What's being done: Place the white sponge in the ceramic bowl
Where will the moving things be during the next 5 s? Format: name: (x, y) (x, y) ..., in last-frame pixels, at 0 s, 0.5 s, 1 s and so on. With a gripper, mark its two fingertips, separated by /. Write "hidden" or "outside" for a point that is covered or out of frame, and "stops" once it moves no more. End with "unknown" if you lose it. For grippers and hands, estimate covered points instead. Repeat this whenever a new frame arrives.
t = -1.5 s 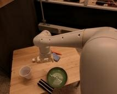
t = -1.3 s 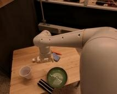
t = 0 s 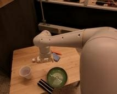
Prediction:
robot's right gripper: (42, 62)/(53, 61) (42, 62)/(53, 61) (42, 62)/(53, 61) (42, 61)/(53, 59) (46, 52)/(56, 49) (47, 52)/(56, 48) (51, 56)/(59, 50) (51, 56)/(59, 50) (51, 58)/(58, 53) (51, 59)/(56, 53) (52, 60)/(57, 55)

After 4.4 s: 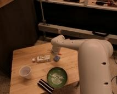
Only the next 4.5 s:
blue sponge: (56, 57) (56, 57) (56, 57) (56, 58) (55, 58) (55, 58) (55, 54) (53, 59) (55, 68) (58, 78)
robot's right gripper: (50, 59)/(56, 54) (51, 60)/(57, 55) (52, 61)/(57, 55) (52, 61)/(58, 56) (54, 60)/(56, 58) (55, 60)/(57, 58) (57, 55)/(59, 53) (54, 61)/(56, 59) (51, 75)/(57, 70) (53, 84)/(65, 76)

